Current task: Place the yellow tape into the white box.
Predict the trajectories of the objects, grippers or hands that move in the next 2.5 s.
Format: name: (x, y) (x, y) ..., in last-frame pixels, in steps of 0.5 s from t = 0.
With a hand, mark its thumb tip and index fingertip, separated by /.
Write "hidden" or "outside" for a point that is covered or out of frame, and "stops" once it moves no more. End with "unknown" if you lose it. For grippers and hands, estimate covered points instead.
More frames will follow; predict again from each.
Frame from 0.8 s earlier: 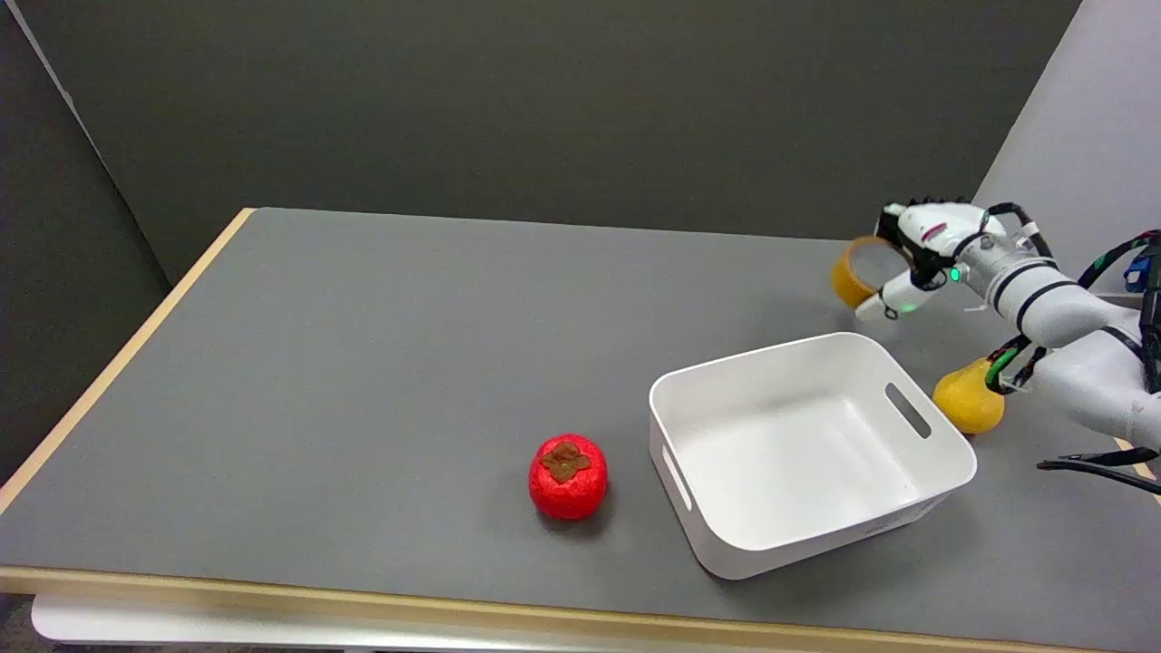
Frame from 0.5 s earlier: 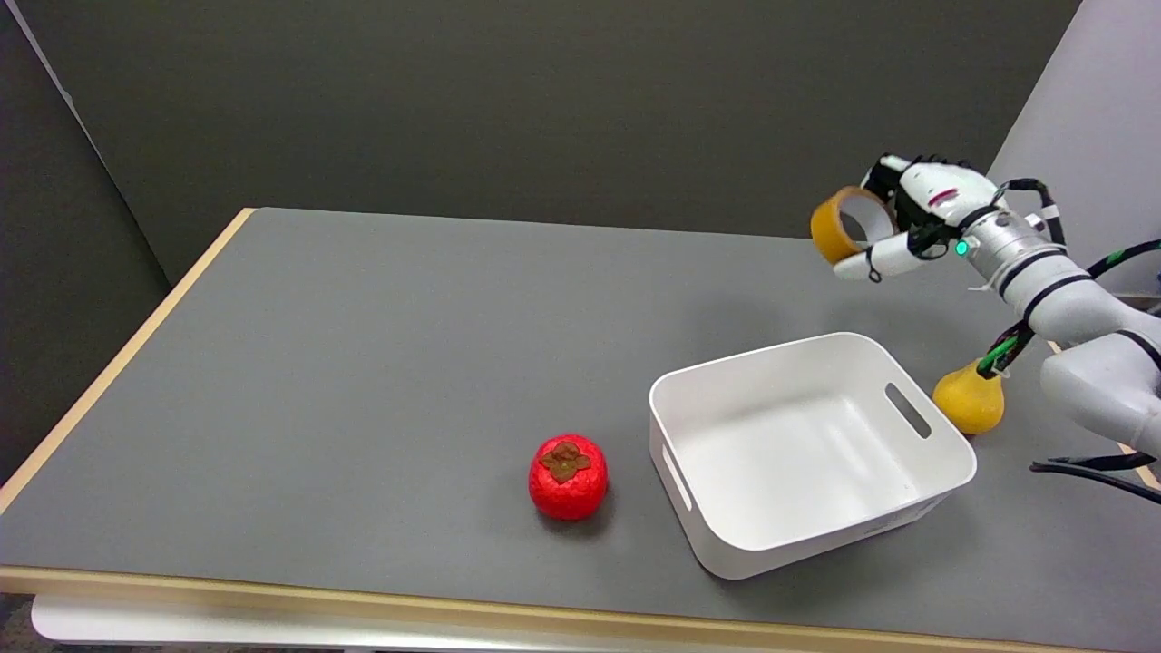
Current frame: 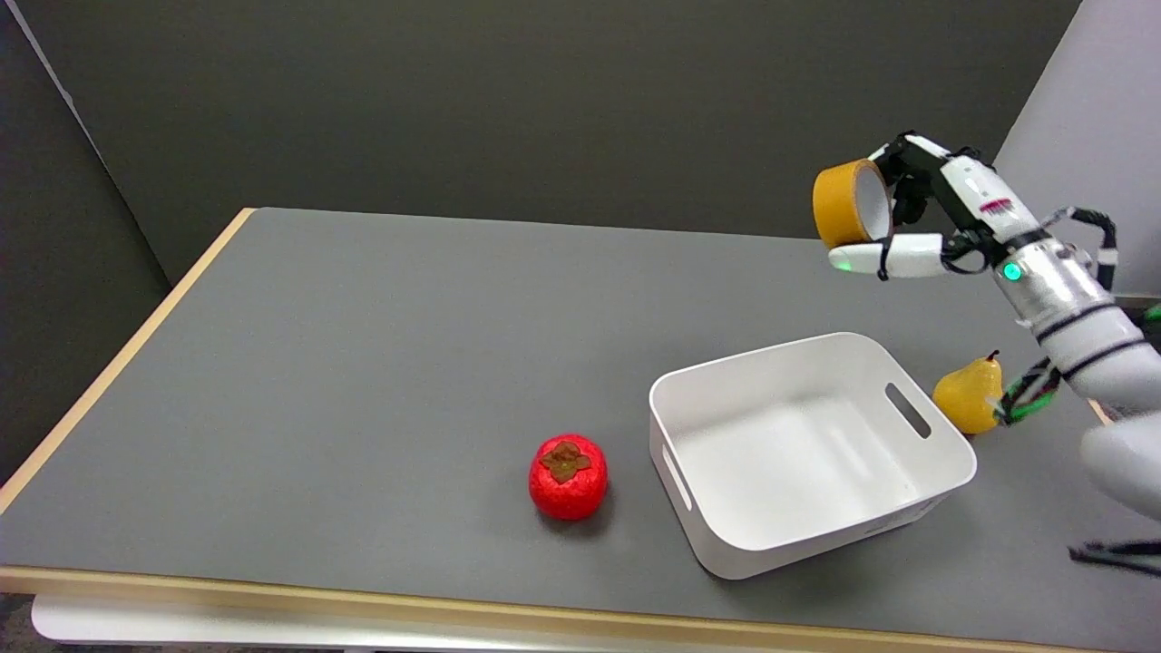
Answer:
yellow tape roll: (853, 203) (865, 265) (878, 323) (878, 350) (869, 421) (864, 464)
robot hand: (831, 258)/(865, 160) (847, 325)/(876, 216) (864, 386)/(883, 267) (871, 419)/(869, 287) (901, 367)/(890, 239) (920, 336)/(903, 210)

